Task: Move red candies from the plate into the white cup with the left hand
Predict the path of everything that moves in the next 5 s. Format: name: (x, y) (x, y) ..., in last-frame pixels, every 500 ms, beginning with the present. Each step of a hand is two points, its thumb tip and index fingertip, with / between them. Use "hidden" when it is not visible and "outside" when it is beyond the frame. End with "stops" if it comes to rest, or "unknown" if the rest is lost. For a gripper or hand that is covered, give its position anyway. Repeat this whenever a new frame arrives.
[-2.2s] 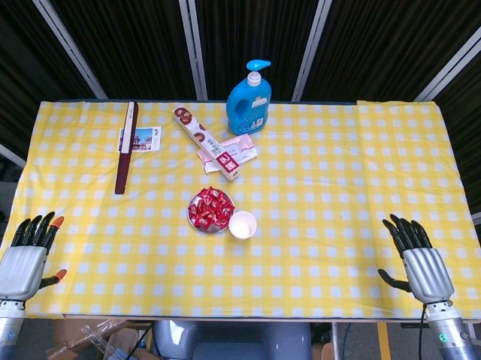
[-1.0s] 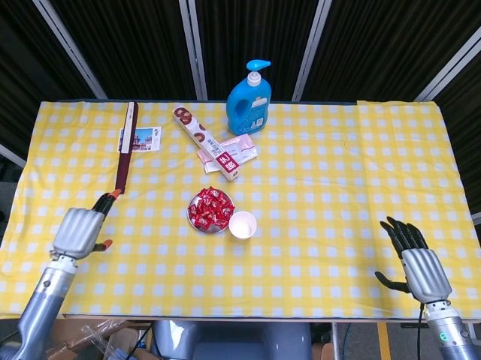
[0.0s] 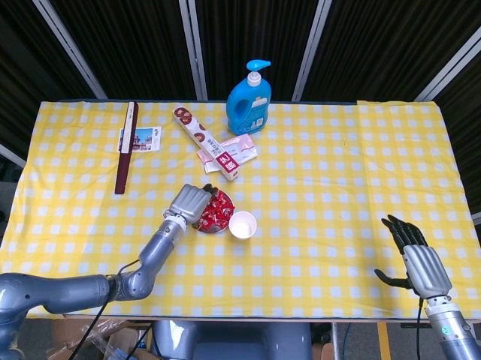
red wrapped candy: (216, 196) (220, 201) (231, 203) (238, 203) (238, 203) hidden (238, 203) hidden (238, 203) stops
red wrapped candy: (209, 211) (208, 214) (210, 213) (216, 206) (228, 208) (246, 224) (244, 228) stops
red wrapped candy: (217, 205) (217, 209) (219, 208) (220, 208) (220, 208) hidden hidden hidden (219, 208) (217, 213) (213, 217)
left robot hand: (198, 226)/(216, 191) (198, 231)/(212, 204) (203, 224)/(211, 207) (209, 214)/(218, 199) (221, 215)/(231, 199) (236, 231)/(247, 214) (235, 232)/(249, 210) (225, 225)/(241, 195) (207, 226)/(224, 191) (207, 231)/(221, 204) (205, 230)/(215, 209)

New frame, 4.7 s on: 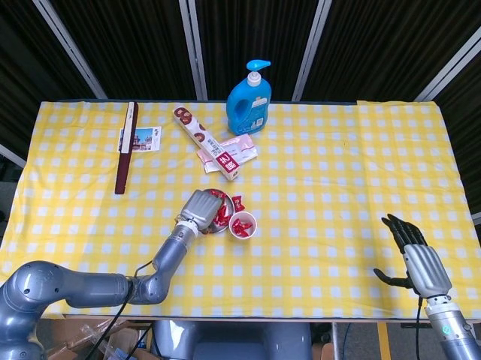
red wrapped candy: (215, 216) (211, 218) hidden (222, 205) (242, 221) (245, 226) stops
left robot hand: (206, 232)/(218, 209) (204, 228)/(213, 210) (207, 218)/(214, 204) (217, 214)/(225, 198) (237, 229)/(248, 212) (240, 235)/(254, 212) (233, 227)/(249, 200) (192, 226)/(207, 189) (190, 228)/(205, 194) (196, 230)/(206, 202) (196, 228)/(204, 209)

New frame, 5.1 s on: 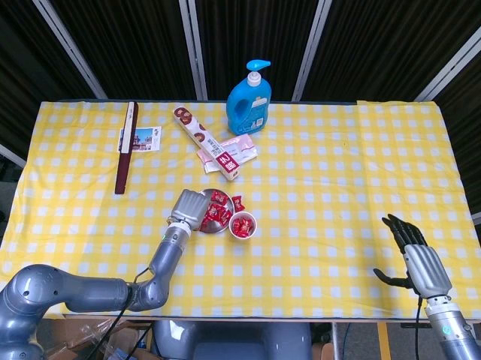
red wrapped candy: (201, 225) (187, 228) (186, 228) hidden (186, 228) (186, 228) (186, 228) hidden (186, 228) stops
left robot hand: (196, 228)/(204, 210) (198, 223)/(205, 205) (201, 214)/(210, 196) (222, 223)/(233, 204) (234, 235)/(246, 216) (235, 239)/(250, 214) (224, 226)/(238, 197) (198, 229)/(208, 202) (182, 237)/(191, 215) (174, 240)/(183, 220) (176, 242)/(185, 224)

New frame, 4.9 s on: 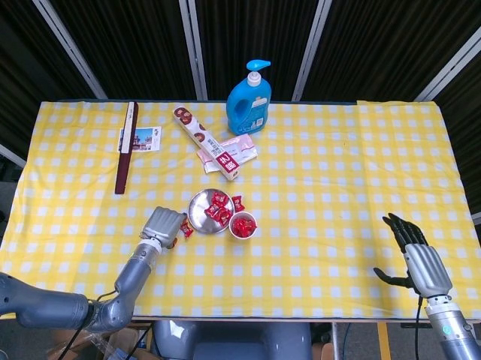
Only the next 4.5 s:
red wrapped candy: (186, 229) (187, 238) (188, 240) (189, 241) (190, 242) (192, 242) (212, 227) (251, 223) stops
left robot hand: (175, 241)/(184, 222) (177, 247)/(186, 229) (181, 247)/(190, 227) (183, 250)/(192, 233) (184, 250)/(192, 234) (187, 247)/(194, 234) (205, 232)/(212, 217) (237, 231)/(245, 217) (233, 233)/(246, 209) (216, 218)/(225, 189)

